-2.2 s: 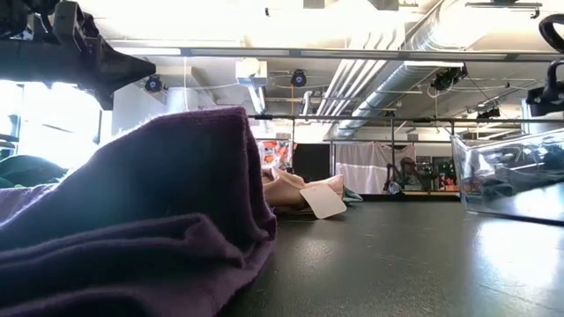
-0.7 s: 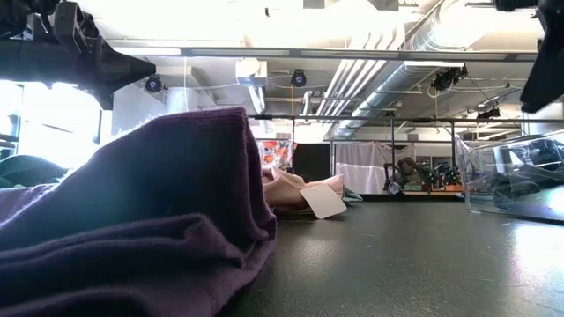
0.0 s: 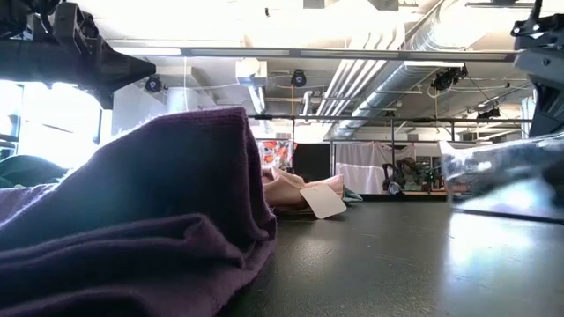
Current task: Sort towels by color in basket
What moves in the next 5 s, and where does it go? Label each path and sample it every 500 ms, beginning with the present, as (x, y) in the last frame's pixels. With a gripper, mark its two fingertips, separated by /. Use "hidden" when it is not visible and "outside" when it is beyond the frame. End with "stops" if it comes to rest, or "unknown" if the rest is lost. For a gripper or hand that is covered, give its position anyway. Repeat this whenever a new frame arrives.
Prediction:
left gripper: (156, 66)/(156, 70) (156, 66)/(156, 70) (156, 66)/(156, 70) (156, 66)/(156, 70) (156, 66)/(156, 70) (156, 64)/(156, 69) (156, 63)/(156, 69) (156, 63)/(156, 69) (156, 63)/(156, 69) (155, 61)/(155, 67) (161, 51)/(159, 57)
right gripper: (531, 158)/(539, 161) (542, 167)/(550, 169) outside (517, 110)/(542, 110) (495, 94)/(511, 103) outside outside outside outside outside outside

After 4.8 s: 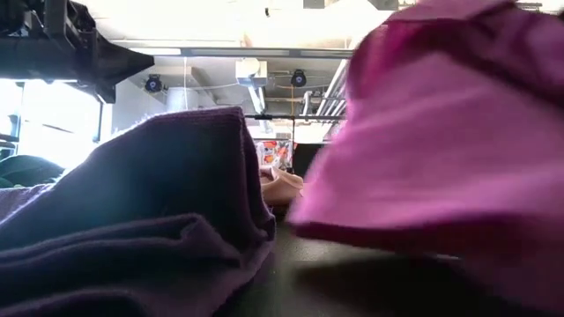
magenta towel: (458, 145) (380, 125) (303, 104) (225, 84) (234, 95) (216, 84) (199, 79) (172, 70) (157, 137) stops
left gripper: (154, 58)/(154, 63) (172, 40)/(166, 47) (189, 22)/(178, 30) (207, 4)/(189, 13) (236, 47)/(216, 51) (234, 58)/(229, 62) (220, 55)/(217, 58) (196, 42)/(192, 46) (174, 116)/(169, 118) stops
right gripper: outside outside outside (216, 0)/(219, 7) (225, 2)/(227, 9) (225, 7)/(227, 15) (275, 58)/(280, 74) (324, 71)/(333, 79) (330, 77)/(336, 83) stops

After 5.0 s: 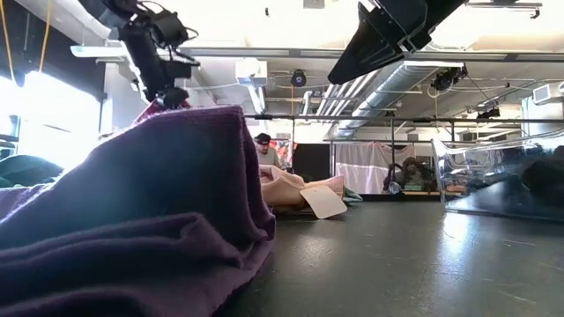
left gripper: (176, 119)/(172, 121) (180, 123)/(160, 126) (164, 143)/(142, 144) (154, 157)/(137, 158) (175, 144)/(161, 145) (180, 131)/(170, 133) (175, 120)/(168, 121) (167, 129)/(161, 130) (157, 159)/(149, 161) (162, 152)/(151, 155) (167, 145)/(153, 149)

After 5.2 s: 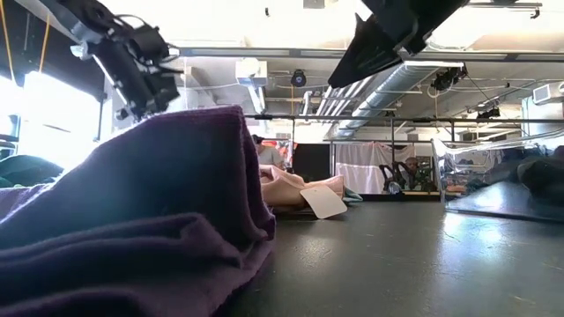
pale green towel: (324, 193) (324, 193) (322, 193) (318, 193) (286, 162) (243, 120) (233, 110) (215, 100) (173, 93) hidden hidden
left gripper: (169, 143)/(153, 147) (200, 118)/(191, 121) (212, 108)/(206, 110) (212, 108)/(206, 110) (234, 91)/(222, 94) (255, 76)/(247, 84) (239, 92)/(232, 97) (217, 102)/(212, 105) (182, 95)/(178, 98) (179, 132)/(174, 135) (180, 139)/(170, 143)
right gripper: (328, 82)/(334, 88) (310, 122)/(314, 126) (300, 153)/(305, 157) (296, 178)/(302, 182) (278, 146)/(282, 150) (253, 94)/(256, 99) (250, 86)/(253, 91) (255, 79)/(259, 85) (286, 77)/(295, 87) (293, 78)/(298, 86) (298, 81)/(305, 88)

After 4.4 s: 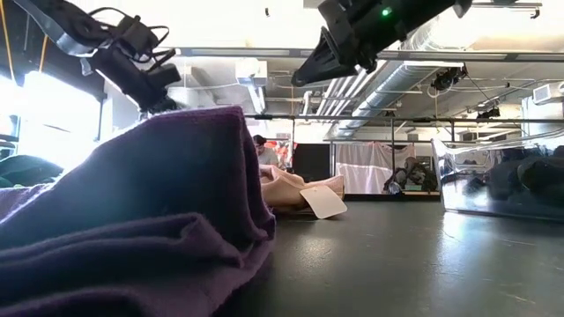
purple towel: (132, 220) (132, 220) (132, 220) (132, 220) (132, 220) (132, 220) (132, 220) (133, 220) (135, 219) (137, 217) (183, 172)
left gripper: (179, 130)/(175, 133) (180, 138)/(170, 141) (180, 145)/(166, 149) (185, 120)/(173, 124) (192, 73)/(186, 77) (170, 68)/(160, 83) (126, 76)/(89, 99) (98, 111)/(45, 125) (66, 150)/(36, 159) (35, 189)/(26, 194) (112, 123)/(106, 129)
right gripper: (292, 77)/(296, 85) (297, 80)/(304, 87) (303, 83)/(312, 89) (296, 93)/(304, 98) (281, 107)/(286, 113) (264, 103)/(271, 111) (257, 92)/(267, 103) (256, 92)/(266, 103) (255, 92)/(266, 104) (254, 92)/(265, 105) (237, 79)/(253, 96)

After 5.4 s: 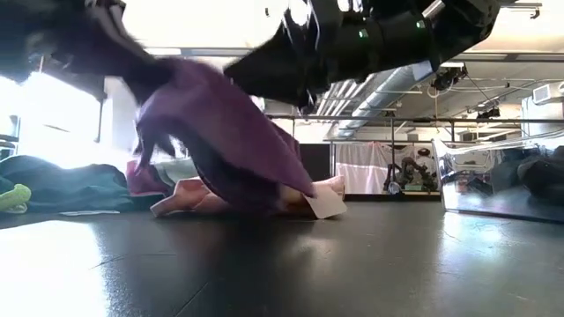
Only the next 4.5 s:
purple towel: (220, 137) (207, 98) (227, 78) (341, 38) (459, 51) (523, 108) (519, 141) (513, 160) (511, 166) (510, 172)
left gripper: (173, 70)/(169, 77) (206, 18)/(202, 25) (219, 4)/(204, 17) (197, 7)/(187, 17) (181, 14)/(179, 20) (181, 21)/(178, 27) (181, 21)/(178, 28) (181, 23)/(178, 30) (181, 26)/(178, 33) (181, 29)/(179, 36)
right gripper: (224, 70)/(242, 89) (216, 45)/(221, 57) (227, 47)/(228, 53) (318, 31)/(322, 37) (432, 42)/(436, 47) (510, 81)/(515, 85) (520, 118)/(525, 121) (530, 160)/(538, 162) (536, 169)/(547, 170) (542, 177)/(556, 179)

